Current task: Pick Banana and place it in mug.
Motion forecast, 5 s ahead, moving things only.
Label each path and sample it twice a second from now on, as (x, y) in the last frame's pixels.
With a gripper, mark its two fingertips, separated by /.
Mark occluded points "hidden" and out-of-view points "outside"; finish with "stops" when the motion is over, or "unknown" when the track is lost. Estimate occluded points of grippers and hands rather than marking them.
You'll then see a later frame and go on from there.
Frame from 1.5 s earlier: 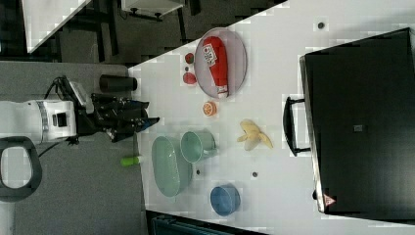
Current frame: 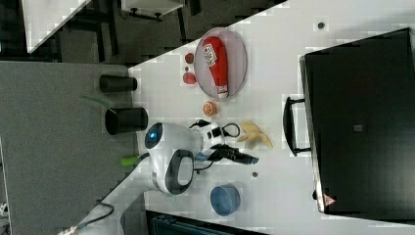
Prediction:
peeled toy banana: (254, 134) (254, 134) (255, 133) (240, 133) (204, 133) (170, 133) (178, 137) (187, 140) (195, 144) stops
robot gripper: (258, 160)/(249, 158) (260, 139)/(252, 138) (263, 137)/(256, 136) (249, 141)/(243, 140) (214, 143)/(209, 141) (180, 144)/(175, 142) (184, 153)/(176, 148) (189, 162)/(178, 153) (193, 171)/(179, 159) (186, 154)/(170, 140) (179, 139)/(162, 122)

